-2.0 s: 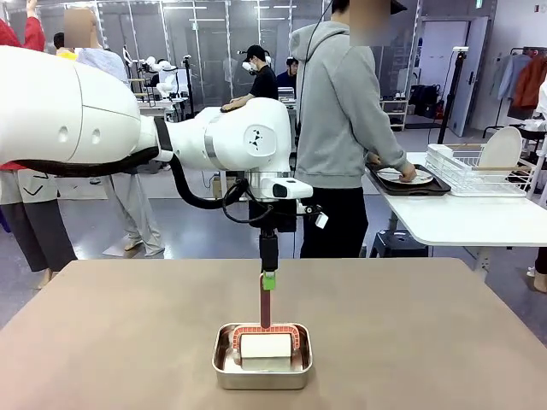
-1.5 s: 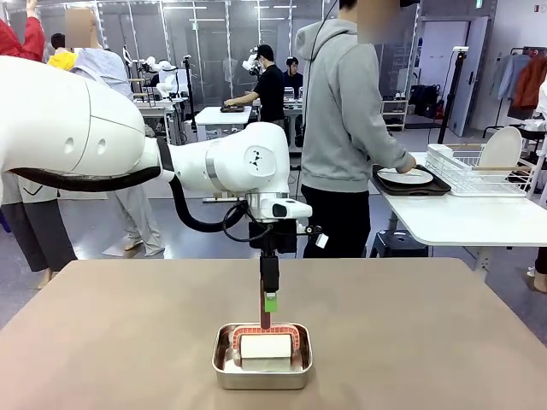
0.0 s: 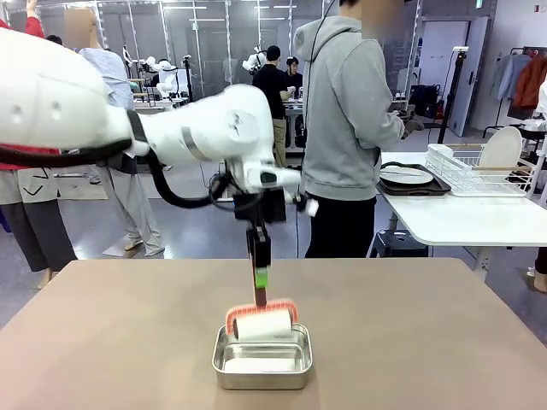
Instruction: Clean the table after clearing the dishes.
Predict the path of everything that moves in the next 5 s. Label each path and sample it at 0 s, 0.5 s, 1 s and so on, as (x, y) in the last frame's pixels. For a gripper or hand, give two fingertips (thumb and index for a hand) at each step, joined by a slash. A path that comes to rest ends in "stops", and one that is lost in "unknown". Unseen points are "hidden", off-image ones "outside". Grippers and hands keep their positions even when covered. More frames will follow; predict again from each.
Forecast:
pink lint roller: (261, 307) (175, 288) (152, 298) (153, 295) (165, 296) (179, 303) (171, 306) (121, 306) (82, 302) (42, 299) (19, 297)
dark gray dish cloth: (407, 125) (410, 120) (401, 121) (378, 142) (376, 134) hidden hidden (368, 152) (379, 145) (391, 138) (393, 138)
hand on the right: (397, 114)/(402, 121) (398, 116)/(402, 122) (398, 120)/(401, 126) (434, 120)/(437, 125) (448, 141)/(446, 148) (413, 164)/(409, 168) (389, 173)/(385, 177) (407, 138)/(408, 145) (405, 132)/(406, 139) (402, 126)/(404, 132) (401, 124)/(403, 130)
robot's left gripper: (262, 284)/(260, 282) (175, 248)/(170, 249) (141, 280)/(133, 282) (141, 275)/(134, 277) (153, 277)/(146, 282) (167, 282)/(162, 287) (160, 288)/(155, 293) (112, 288)/(105, 291) (32, 287)/(24, 289) (4, 259)/outside (12, 279)/(3, 280)

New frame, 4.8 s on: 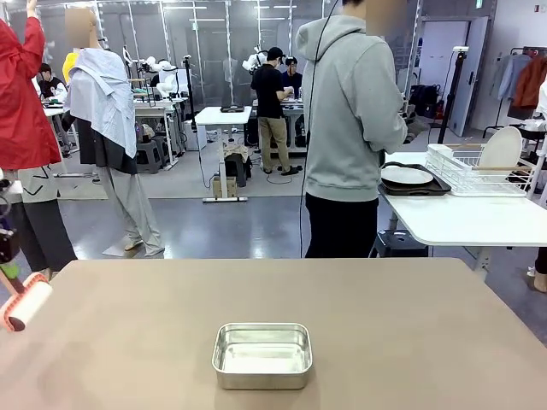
pink lint roller: (19, 297) (20, 296) (34, 263) (138, 264) (240, 274) (244, 285) (254, 306) (263, 324) (261, 330) stops
white plate: (405, 176) (405, 176) (405, 176) (405, 176) (405, 176) (404, 173) (405, 161) (416, 150) (422, 144) (436, 138) (450, 132)
dark gray dish cloth: (398, 133) (385, 146) (376, 150) (374, 148) (373, 145) hidden (399, 143) (408, 142) (414, 134) (413, 130) (412, 126)
hand on the right: (401, 122)/(403, 128) (401, 126)/(403, 132) (434, 122)/(436, 129) (446, 132)/(445, 140) (443, 150)/(440, 158) (418, 174)/(414, 182) (416, 156)/(413, 164) (414, 145)/(413, 153) (418, 141)/(418, 148) (434, 136)/(434, 142) (450, 130)/(449, 136)
robot's left gripper: (8, 274)/outside (12, 274)/(3, 274) (20, 256)/(12, 256) (136, 183)/(133, 177) (242, 264)/(245, 256) (242, 262)/(245, 253) (254, 288)/(256, 280) (266, 306)/(267, 300) (262, 314)/(263, 301) (262, 304)/(262, 288) (257, 300)/(260, 277)

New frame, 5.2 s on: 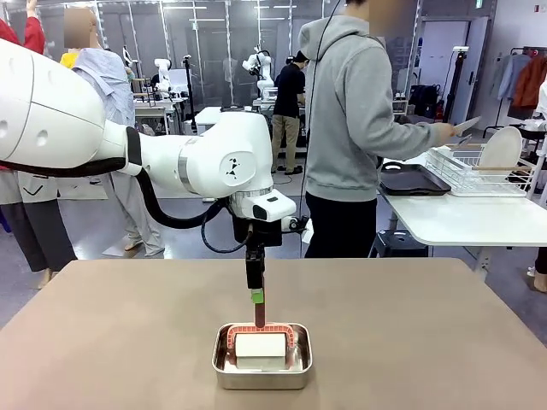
white plate: (456, 130) (476, 144) (488, 155) stops
dark gray dish cloth: (412, 125) (396, 149) (386, 164) (385, 162) stops
hand on the right: (456, 127)/(456, 134) (483, 132)/(482, 143) (503, 134)/(503, 147) (471, 158)/(469, 168) (416, 190)/(407, 199) (364, 211)/(350, 217) (373, 204)/(359, 210) (375, 201)/(362, 208) (363, 203)/(350, 210) (287, 225)/(280, 233) (240, 228)/(234, 235)
hand on the left: outside outside outside outside outside (375, 160)/(381, 162) outside outside outside (338, 206)/(341, 211) (318, 225)/(321, 232)
robot's left gripper: (258, 300)/(260, 279) (258, 301)/(260, 280) (258, 285)/(256, 270) (184, 199)/(179, 212) outside/(1, 219) outside stops

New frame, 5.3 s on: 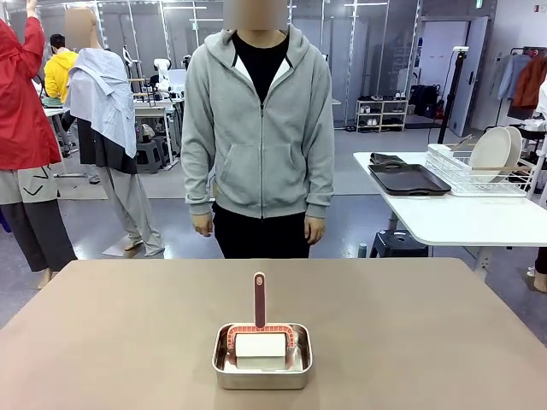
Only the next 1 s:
hand on the right: (211, 230)/(207, 237) (222, 249)/(218, 255) (227, 255)/(221, 263)
hand on the left: (306, 237)/(309, 244) (316, 255)/(321, 262) (327, 258)/(332, 266)

